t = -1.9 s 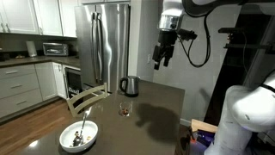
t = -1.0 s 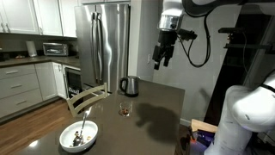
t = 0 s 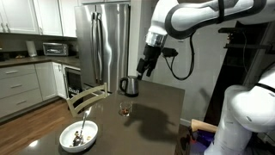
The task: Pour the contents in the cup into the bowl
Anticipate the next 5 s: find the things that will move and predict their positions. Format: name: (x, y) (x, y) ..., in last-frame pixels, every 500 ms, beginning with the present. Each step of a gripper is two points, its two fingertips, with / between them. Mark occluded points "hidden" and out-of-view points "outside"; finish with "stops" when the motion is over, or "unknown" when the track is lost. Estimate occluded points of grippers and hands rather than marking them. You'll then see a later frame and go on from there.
gripper: (148, 76)/(140, 80) (142, 86)/(134, 90) (145, 92)/(137, 96) (149, 89)/(141, 93) (146, 90)/(137, 94) (136, 94)/(128, 98) (133, 98)/(124, 102) (131, 100)/(122, 104) (131, 103)/(122, 107) (131, 104)/(122, 109) (128, 104)/(119, 108)

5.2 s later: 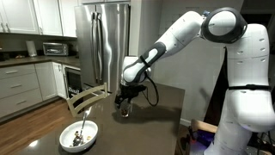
gripper: (128, 104)/(119, 108) (132, 106)/(123, 110) (132, 106)/(123, 110) (132, 105)/(124, 109) (131, 106)/(122, 110) (129, 107)/(120, 111) (128, 107)/(119, 111) (127, 108)/(120, 112) (127, 108)/(119, 112) (127, 105)/(120, 109) (123, 109)/(116, 114)

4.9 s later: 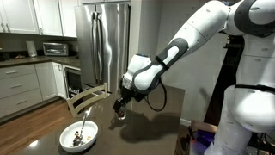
clear glass cup: (121, 112) (119, 117) (118, 116) (115, 122) (113, 127) (110, 128) (110, 129) (108, 127) (108, 127) (108, 127) (109, 125)
reddish-brown food pieces: (121, 115) (120, 120) (119, 118) (116, 124) (115, 129) (111, 130) (112, 131) (110, 130) (111, 129) (111, 128) (112, 126)
gripper: (123, 108)/(117, 113) (121, 113)/(116, 119) (120, 111)/(116, 118) (116, 117)/(113, 124) (114, 121)/(111, 128) (109, 123)/(107, 130) (110, 124)/(109, 132) (106, 123)/(106, 131) (107, 123)/(107, 131) (107, 122)/(107, 131) (107, 119)/(109, 127)

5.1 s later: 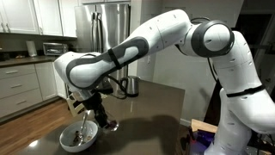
clear glass cup: (109, 124) (108, 123) (106, 121) (105, 119) (103, 118) (101, 117) (97, 115) (92, 112) hidden hidden hidden
reddish-brown food pieces: (112, 125) (111, 123) (110, 121) (109, 120) (107, 119) (105, 117) (100, 115) (94, 112) hidden hidden hidden
gripper: (108, 119)/(109, 128) (107, 121)/(109, 130) (106, 119)/(107, 127) (105, 114)/(106, 123) (104, 114)/(105, 123) (101, 112)/(103, 122) (96, 110)/(100, 120) (86, 106)/(92, 117) (83, 103)/(89, 113) (86, 100)/(94, 110) (89, 101)/(98, 112)

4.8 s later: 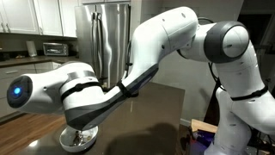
gripper: (88, 100)/(96, 111) (88, 103)/(97, 113) (86, 104)/(96, 115) (76, 102)/(87, 112) (72, 101)/(84, 111) (77, 99)/(89, 109) (82, 99)/(93, 108) (83, 100)/(94, 109) (80, 97)/(90, 106) (78, 95)/(89, 104) (78, 90)/(89, 100)

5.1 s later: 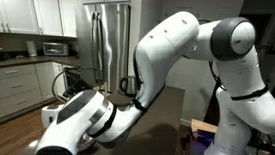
gripper: (78, 89)/(89, 99) (75, 84)/(86, 95) (74, 83)/(86, 94) (75, 84)/(86, 94) (73, 81)/(84, 92) (71, 79)/(82, 90) (71, 82)/(82, 93) (71, 82)/(82, 93) (72, 86)/(83, 96) (77, 91)/(87, 102) (81, 92)/(89, 104)

